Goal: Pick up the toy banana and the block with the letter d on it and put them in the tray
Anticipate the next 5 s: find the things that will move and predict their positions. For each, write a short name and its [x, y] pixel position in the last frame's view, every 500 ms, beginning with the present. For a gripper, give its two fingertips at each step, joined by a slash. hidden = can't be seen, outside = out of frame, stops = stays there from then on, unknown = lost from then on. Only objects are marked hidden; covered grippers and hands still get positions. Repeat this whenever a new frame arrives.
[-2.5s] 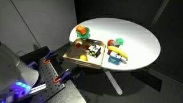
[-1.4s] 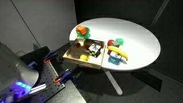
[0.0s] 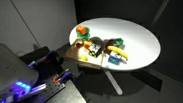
gripper: outside [116, 7]/[110, 3] [121, 15]/[115, 10] [122, 16]/[116, 11] [122, 18]/[116, 13] [125, 24]/[119, 19] [125, 34]/[120, 28] [124, 41]/[120, 35] [124, 46]/[121, 39] [124, 50]/[122, 43] [123, 53]/[122, 45]

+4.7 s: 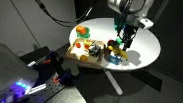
yellow toy banana: [118, 51] [118, 51] [118, 51] [118, 51] [117, 50] [117, 46] [117, 42] [116, 39] [111, 38] [104, 40] [96, 41]
blue patterned soft block: [115, 58] [115, 58] [115, 58] [115, 58] [116, 58] [118, 54] [119, 50] [120, 47] [113, 45] [108, 47] [100, 48]
gripper: [123, 51]/[122, 44] [123, 53]/[123, 46] [122, 55]/[123, 48] [120, 56]/[121, 51] [121, 54]/[121, 51] [123, 50]/[123, 46] [124, 45]/[123, 42] [124, 41]/[121, 38] [120, 39]/[115, 37] [113, 40]/[108, 38] [105, 40]/[100, 39]

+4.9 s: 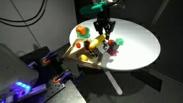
yellow toy banana: [98, 41] [90, 41] [85, 40] [82, 40] [81, 40] [80, 38] [79, 38] [84, 45] [88, 51] [91, 56] [91, 55]
blue patterned soft block: [102, 47] [93, 48] [89, 47] [87, 46] [86, 46] [85, 44] [84, 43] [82, 46] [79, 48] [77, 50] [77, 50]
gripper: [107, 40]/[102, 39] [99, 39]/[94, 39] [93, 38]/[89, 38] [90, 38]/[86, 37] [90, 38]/[86, 37] [90, 38]/[85, 37] [87, 35]/[83, 34] [84, 37]/[80, 36] [84, 40]/[77, 39] [84, 40]/[76, 38] [83, 37]/[75, 34]

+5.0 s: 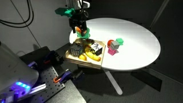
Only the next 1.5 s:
gripper: [83, 37]/[75, 34] [79, 32]/[72, 28] [73, 26]/[67, 23] [69, 18]/[62, 15]

